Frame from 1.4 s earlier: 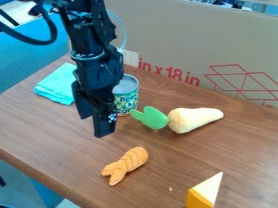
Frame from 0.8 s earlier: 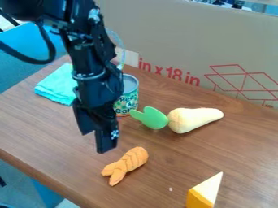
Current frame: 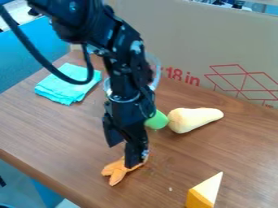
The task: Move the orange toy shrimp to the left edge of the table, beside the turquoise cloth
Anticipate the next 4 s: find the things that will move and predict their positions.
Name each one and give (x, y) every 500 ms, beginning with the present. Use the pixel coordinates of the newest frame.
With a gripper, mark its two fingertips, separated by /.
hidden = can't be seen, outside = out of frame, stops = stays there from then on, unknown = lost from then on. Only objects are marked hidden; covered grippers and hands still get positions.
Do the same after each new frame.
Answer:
orange toy shrimp: (126, 165) (126, 165) (119, 166) (81, 130) (54, 117) (33, 117) (13, 116) (16, 114) (18, 114)
black robot gripper: (116, 145)/(135, 165) (124, 155)/(142, 174) (124, 157)/(139, 173) (89, 121)/(102, 132) (61, 109)/(73, 118) (40, 108)/(52, 117) (18, 107)/(30, 116) (16, 107)/(32, 114) (13, 93)/(35, 106)

